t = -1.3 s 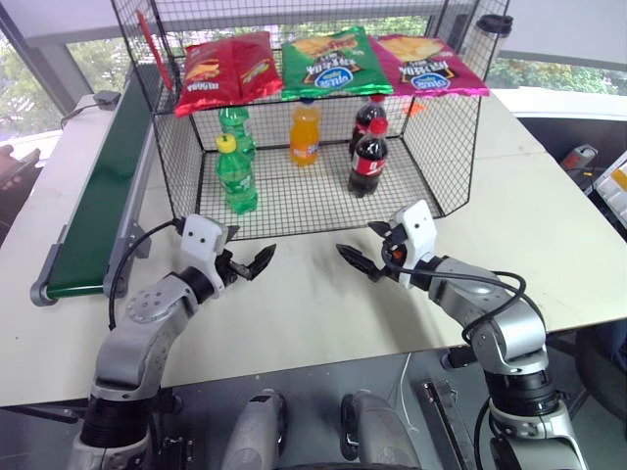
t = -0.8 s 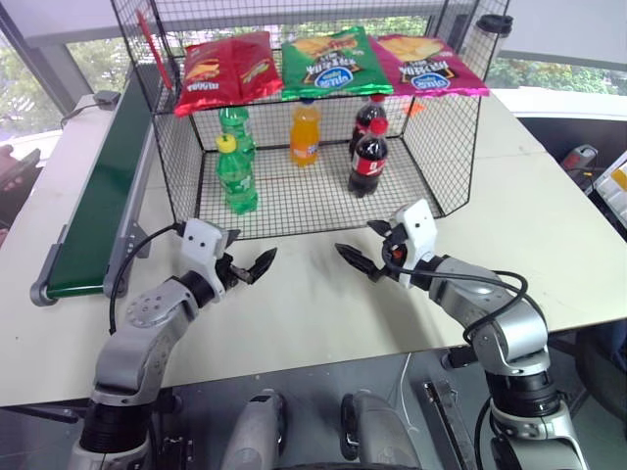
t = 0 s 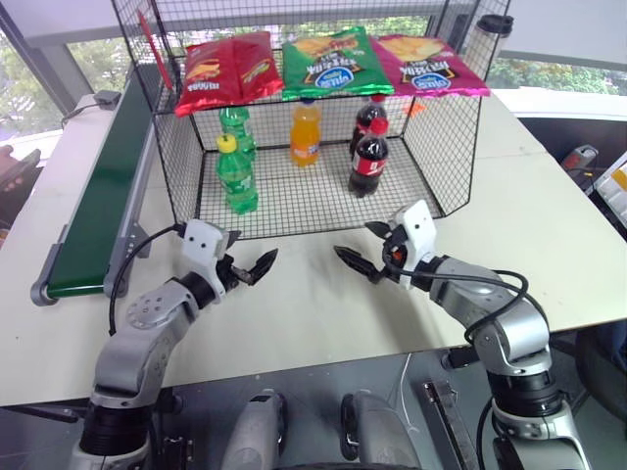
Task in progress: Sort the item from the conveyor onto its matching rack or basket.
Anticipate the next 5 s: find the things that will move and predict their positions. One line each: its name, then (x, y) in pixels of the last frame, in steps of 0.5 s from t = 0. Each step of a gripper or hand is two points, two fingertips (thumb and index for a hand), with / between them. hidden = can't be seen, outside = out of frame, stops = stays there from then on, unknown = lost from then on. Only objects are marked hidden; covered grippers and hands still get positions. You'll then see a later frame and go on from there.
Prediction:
orange soda bottle with blue cap: hidden (91, 62) (121, 67) (122, 86) (109, 114) (90, 145) (66, 188) (57, 222) (94, 212) (210, 225) (280, 236)
left gripper: (242, 231)/(278, 249) (195, 222)/(237, 235) (113, 209)/(164, 214) (92, 212)/(144, 214) (78, 227)/(129, 228) (49, 235)/(104, 231) (46, 230)/(100, 225) (58, 242)/(114, 233) (97, 228)/(154, 230) (214, 233)/(250, 260) (285, 240)/(306, 277)
right gripper: (333, 247)/(364, 224) (324, 265)/(348, 231) (313, 268)/(333, 230) (311, 267)/(332, 229) (306, 269)/(326, 228) (302, 270)/(319, 227) (303, 272)/(321, 228) (304, 270)/(322, 227) (304, 272)/(323, 228) (305, 272)/(324, 228) (305, 259)/(324, 218)
human hand on the left: (11, 148)/(22, 181) (11, 152)/(21, 181) (21, 147)/(30, 175) (23, 142)/(32, 174) (20, 141)/(30, 174) (17, 141)/(27, 173) (15, 142)/(26, 174) (17, 141)/(27, 174) (16, 141)/(27, 173) stops
human hand on the right: outside (74, 33)/(91, 36) (105, 40)/(124, 41) outside outside outside outside outside outside outside outside

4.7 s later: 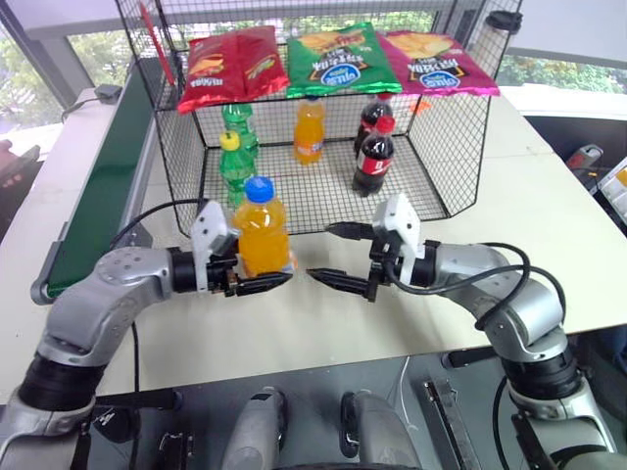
orange soda bottle with blue cap: (264, 233) (289, 237) (307, 237) (313, 236) (316, 237) (316, 239) (324, 199) (334, 172) (313, 168) (312, 171) (315, 173)
left gripper: (268, 238)/(293, 275) (293, 241)/(314, 278) (309, 242)/(330, 279) (315, 239)/(336, 277) (315, 233)/(339, 274) (308, 232)/(333, 275) (268, 211)/(292, 248) (255, 187)/(290, 210) stops
right gripper: (306, 271)/(324, 228) (301, 256)/(322, 214) (293, 247)/(318, 207) (291, 241)/(316, 205) (294, 240)/(317, 207) (295, 240)/(316, 210) (303, 196)/(331, 170) (315, 165)/(344, 147) (296, 163)/(326, 144) (292, 164)/(326, 144) (286, 147)/(322, 128)
human hand on the left: (11, 143)/(21, 177) (13, 143)/(23, 177) (14, 144)/(24, 177) (14, 143)/(24, 177) (13, 144)/(23, 178) (14, 145)/(24, 177) (15, 143)/(25, 176) (8, 147)/(18, 181) (1, 155)/(11, 184) stops

